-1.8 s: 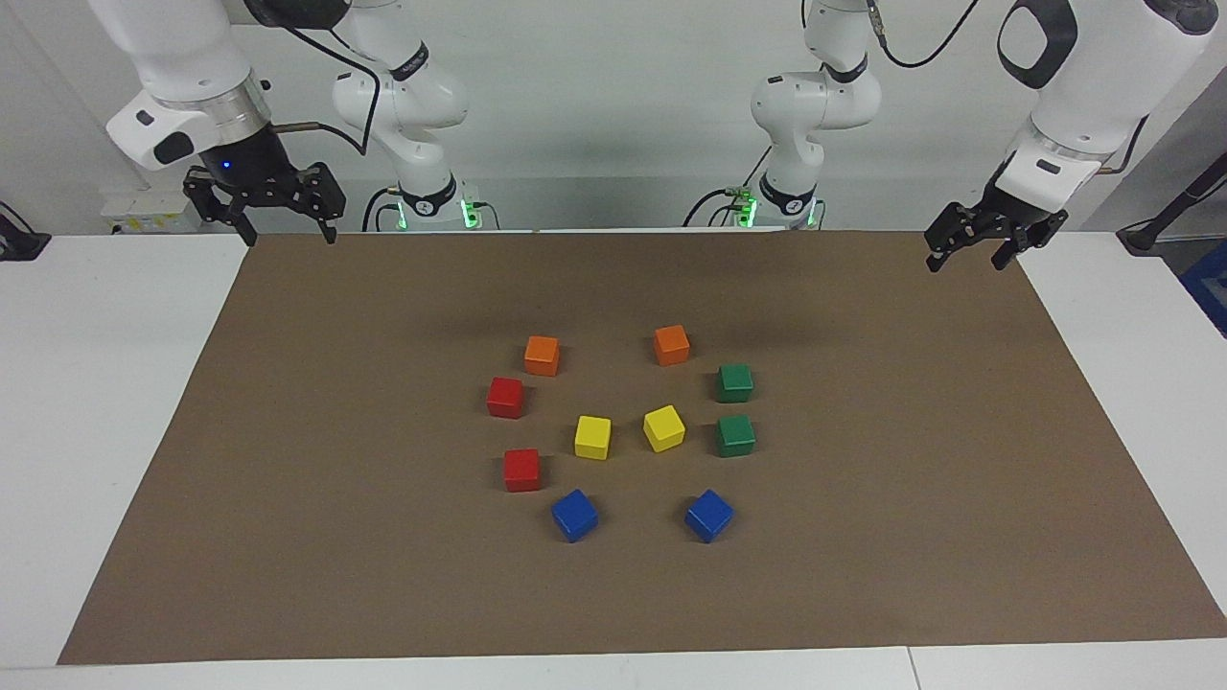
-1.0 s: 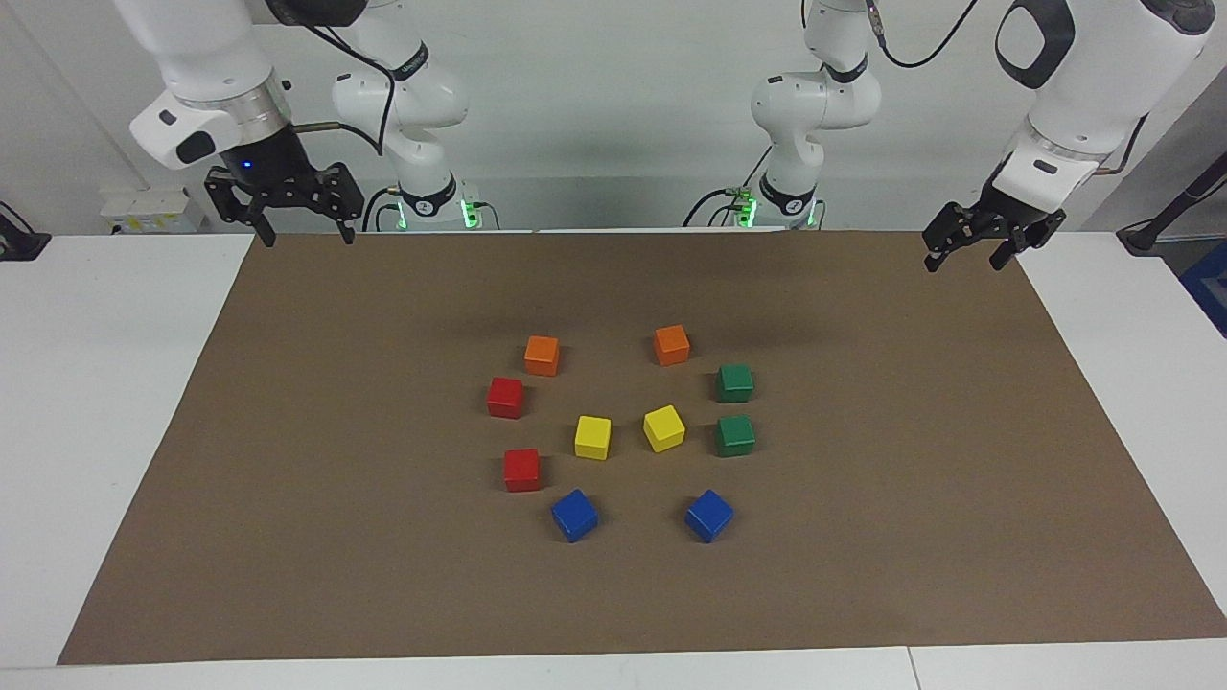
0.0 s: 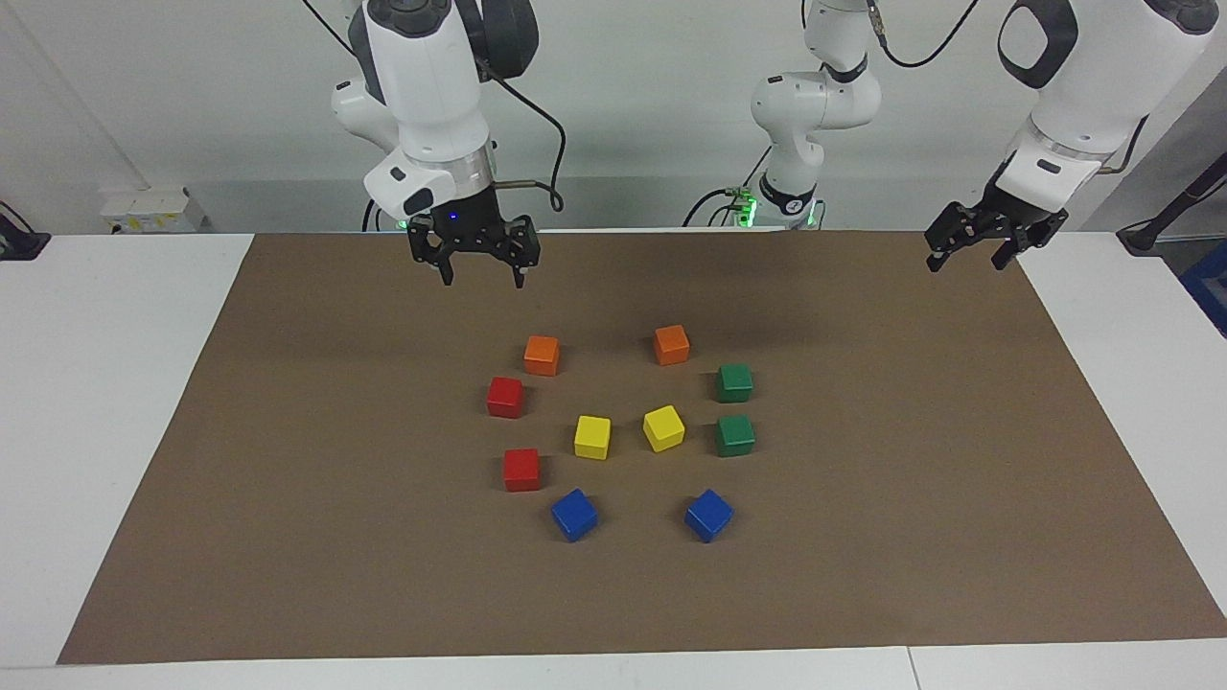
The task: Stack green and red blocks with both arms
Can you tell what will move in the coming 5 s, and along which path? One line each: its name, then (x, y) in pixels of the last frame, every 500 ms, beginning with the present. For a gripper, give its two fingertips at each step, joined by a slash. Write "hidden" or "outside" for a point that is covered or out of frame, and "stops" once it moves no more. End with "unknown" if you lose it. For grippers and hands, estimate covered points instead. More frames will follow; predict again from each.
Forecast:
red block: (504, 397) (504, 397) (504, 397) (504, 397) (504, 397) (504, 397) (504, 397) (498, 399) (395, 404) (334, 408) (335, 412)
robot's left gripper: (937, 266)/(997, 263) (937, 266)/(997, 263) (933, 266)/(994, 264) (933, 266)/(994, 263) (934, 265)/(994, 263) (934, 263)/(995, 261) (924, 270)/(982, 266) (808, 327)/(861, 323) (740, 368)/(791, 364) (713, 379)/(763, 377) (711, 384)/(760, 384)
robot's right gripper: (453, 282)/(518, 285) (468, 336)/(529, 341) (458, 346)/(515, 356) (460, 356)/(513, 367) (464, 369)/(516, 379) (467, 379)/(518, 387) (473, 392)/(523, 401) (487, 399)/(515, 403) (383, 399)/(416, 398) (313, 412)/(346, 407) (320, 417)/(352, 413)

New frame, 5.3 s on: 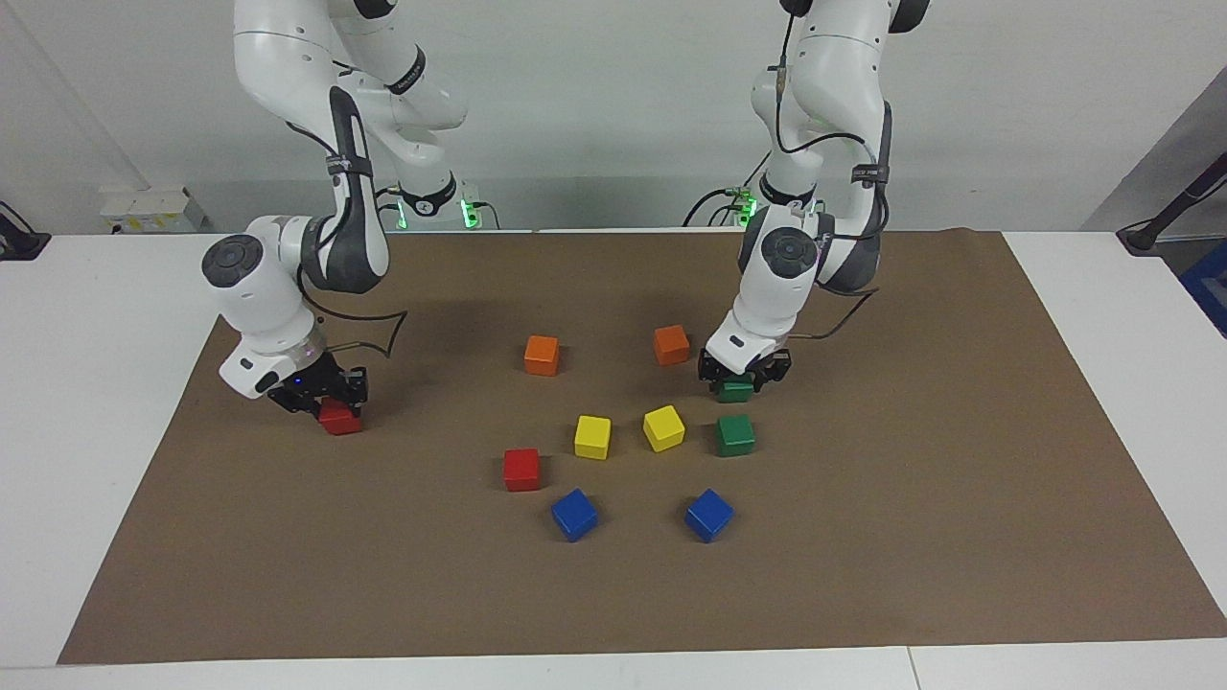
green block: (734, 383) (763, 376) (846, 350) (927, 328) (933, 343) (929, 352) stops
robot's left gripper: (712, 389)/(755, 389) (721, 390)/(749, 390) (829, 352)/(859, 350) (935, 328)/(964, 330) (918, 348)/(946, 349) (915, 359)/(942, 360) (914, 359)/(946, 361) (920, 343)/(975, 349) (798, 369)/(854, 368) (743, 396)/(797, 394) (717, 425)/(769, 421)
robot's right gripper: (324, 419)/(355, 414) (317, 418)/(361, 411) (305, 411)/(362, 404) (359, 386)/(421, 385) (453, 407)/(512, 412) (458, 441)/(516, 447) (467, 455)/(526, 460) (476, 463)/(534, 462) (487, 467)/(543, 464) (489, 469)/(544, 466) (500, 472)/(533, 470)

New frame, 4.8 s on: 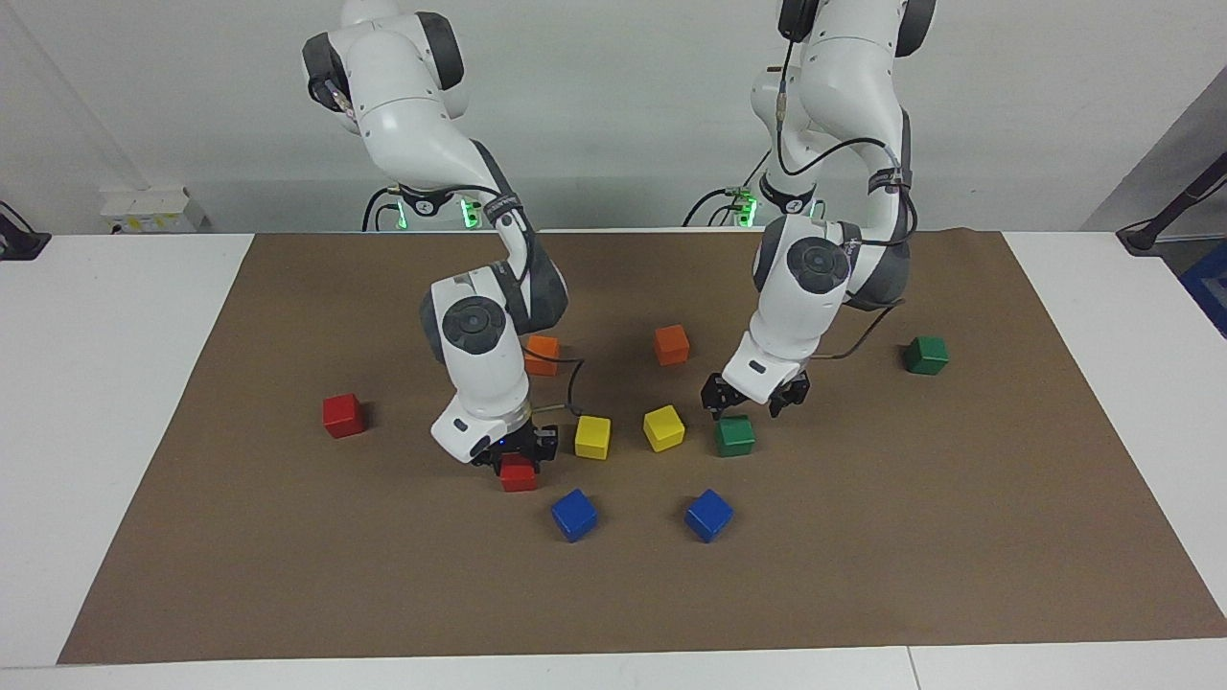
red block: (518, 470) (495, 460) (382, 415) (314, 406) (315, 406) (326, 404) stops
green block: (734, 435) (734, 435) (734, 435) (736, 435) (783, 414) (888, 371) (946, 356) (959, 348) (949, 344) stops
robot's left gripper: (719, 417)/(772, 413) (714, 431)/(766, 428) (714, 438)/(765, 435) (721, 442)/(751, 440) (742, 433)/(772, 430) (881, 367)/(913, 366) (944, 352)/(974, 355) (941, 348)/(970, 353) (931, 346)/(960, 350) stops
robot's right gripper: (499, 472)/(536, 469) (483, 464)/(516, 462) (366, 415)/(402, 410) (287, 409)/(323, 401) (305, 407)/(339, 398) (313, 407)/(347, 398) stops

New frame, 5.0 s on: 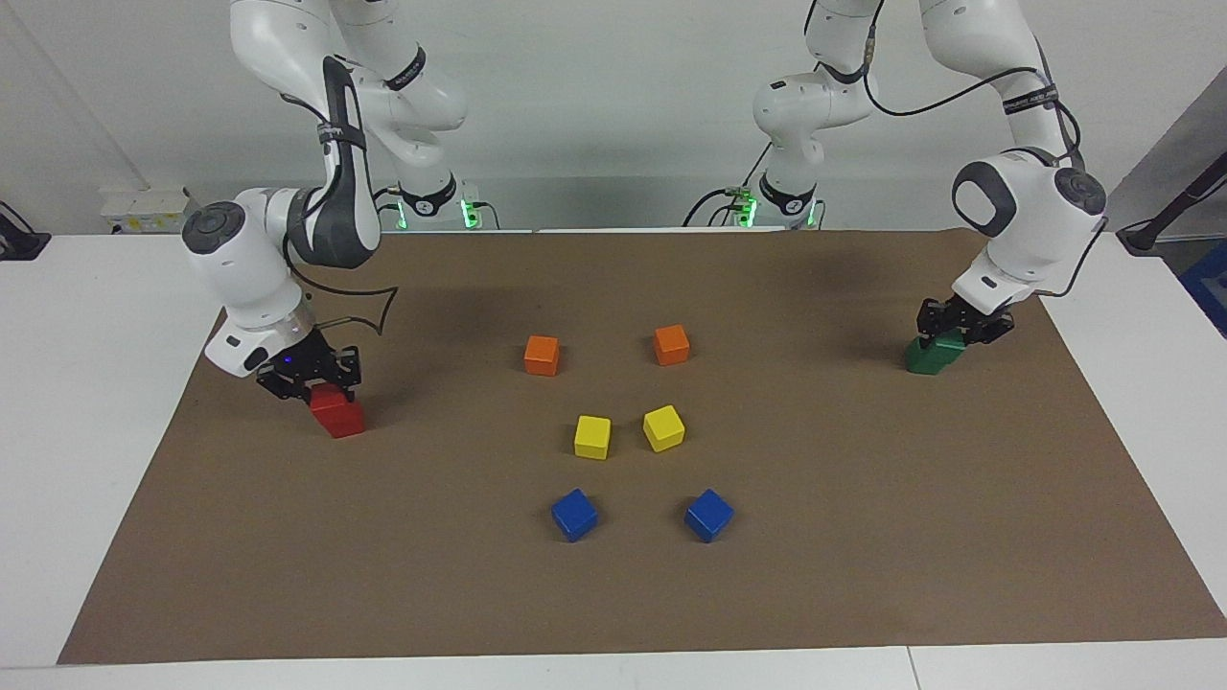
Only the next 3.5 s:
robot's left gripper: (927, 346)/(956, 350) (922, 341)/(968, 349) (955, 325)/(1010, 334) (974, 286)/(1033, 282) (952, 255)/(1013, 246) (943, 226)/(1003, 219) (933, 214)/(992, 208) (931, 223)/(990, 216)
robot's right gripper: (316, 406)/(349, 399) (317, 406)/(350, 399) (301, 405)/(358, 393) (283, 386)/(345, 375) (283, 300)/(353, 291) (266, 234)/(338, 226) stops

